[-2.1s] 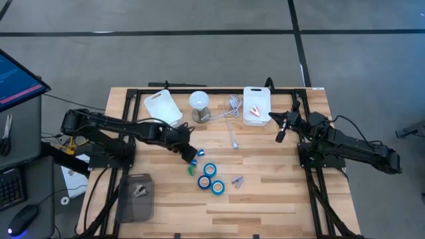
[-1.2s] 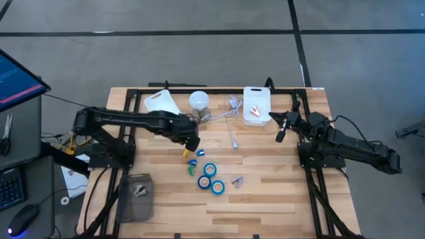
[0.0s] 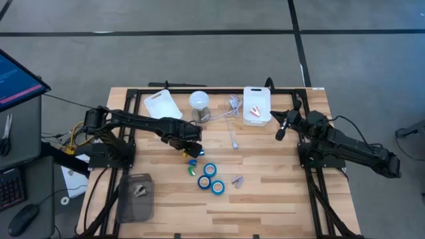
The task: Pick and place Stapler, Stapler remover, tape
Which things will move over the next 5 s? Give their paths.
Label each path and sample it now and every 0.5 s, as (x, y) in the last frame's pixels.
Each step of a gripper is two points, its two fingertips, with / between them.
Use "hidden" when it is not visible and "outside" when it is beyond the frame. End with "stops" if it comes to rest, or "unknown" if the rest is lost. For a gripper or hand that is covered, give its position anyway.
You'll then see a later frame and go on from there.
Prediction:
robot's left gripper: (182, 147)/(189, 151) (182, 149)/(189, 152) (182, 150)/(189, 153) (183, 152)/(186, 153) (185, 152)/(187, 153) (185, 138)/(187, 139) (174, 121)/(176, 122) (167, 110)/(169, 110) (163, 114)/(165, 115) (164, 113)/(166, 114) (166, 110)/(168, 111)

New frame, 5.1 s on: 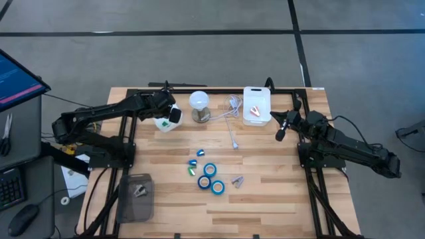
robot's left gripper: (166, 110)/(168, 110) (163, 115)/(165, 115) (163, 116)/(166, 118) (162, 115)/(168, 117) (172, 110)/(173, 112) (176, 120)/(176, 120) (172, 158)/(172, 158) (156, 184)/(156, 184) (140, 196)/(140, 196) (138, 193)/(138, 193) (129, 192)/(129, 192)

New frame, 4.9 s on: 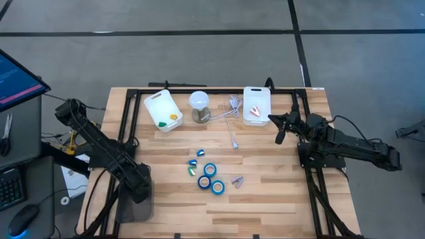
grey-green staple remover: hidden hidden hidden hidden hidden hidden hidden (169, 157) (197, 134) (225, 112) (235, 106)
robot's left gripper: (132, 192)/(132, 192) (136, 185)/(136, 185) (134, 184)/(135, 185) (136, 185)/(140, 191) (137, 186)/(139, 189) (141, 190)/(142, 190) (143, 180)/(143, 180) (171, 155)/(171, 156) (204, 123)/(204, 123) (224, 110)/(224, 110) (236, 100)/(236, 100)

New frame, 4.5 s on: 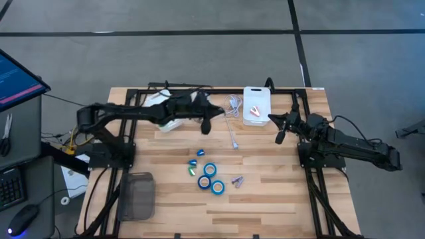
grey-green staple remover: (225, 112) (235, 106) (244, 101) (250, 101) (251, 102) (254, 108) (255, 111) (256, 111) (255, 109) (254, 109) (252, 102)
robot's left gripper: (224, 110)/(224, 110) (236, 100)/(236, 100) (243, 99)/(243, 100) (250, 100)/(250, 100) (250, 101)/(250, 101) (253, 109)/(253, 109) (256, 110)/(256, 111) (254, 111)/(254, 111) (254, 109)/(254, 109) (253, 108)/(253, 109) (250, 100)/(250, 101)
robot's right gripper: (268, 115)/(268, 115) (268, 116)/(268, 116) (267, 117)/(267, 117) (267, 117)/(267, 117) (267, 117)/(267, 117) (266, 121)/(266, 121) (262, 120)/(263, 117) (254, 122)/(256, 114) (253, 116)/(254, 114) (254, 114)/(254, 114) (255, 112)/(255, 112)

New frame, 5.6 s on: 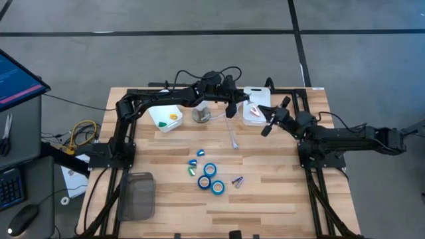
grey-green staple remover: (250, 98) (248, 101) (248, 103) (247, 105) (248, 108) stops
robot's left gripper: (248, 97)/(249, 97) (248, 100)/(248, 101) (247, 105)/(247, 105) (247, 107)/(247, 107) (245, 106)/(245, 106) (246, 110)/(246, 110) stops
robot's right gripper: (258, 106)/(258, 106) (249, 112)/(252, 106) (249, 109)/(252, 102) (250, 114)/(252, 108) (253, 118)/(254, 112) (249, 121)/(250, 115) (249, 119)/(249, 115) stops

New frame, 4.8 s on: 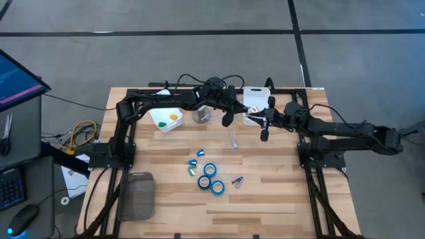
grey-green staple remover: (249, 110) (249, 109) (253, 102) (259, 102) (264, 109) (264, 117) stops
pink staple remover: (255, 112) (255, 112) (255, 112) (255, 112) (252, 109) (248, 106) stops
robot's left gripper: (248, 111)/(248, 111) (247, 108)/(247, 110) (245, 101)/(246, 104) (244, 98)/(245, 103) (244, 99)/(245, 104) (234, 102)/(235, 105) (200, 123)/(200, 123) (192, 142)/(192, 142) (202, 158)/(202, 158) (202, 161)/(202, 161) (202, 162)/(199, 165)
robot's right gripper: (248, 117)/(248, 115) (248, 114)/(248, 114) (251, 107)/(251, 107) (262, 106)/(262, 106) (262, 109)/(264, 107) (257, 109)/(258, 106) (256, 118)/(256, 118) (256, 120)/(256, 120) (256, 120)/(256, 120) (256, 120)/(256, 120) (253, 123)/(253, 123)

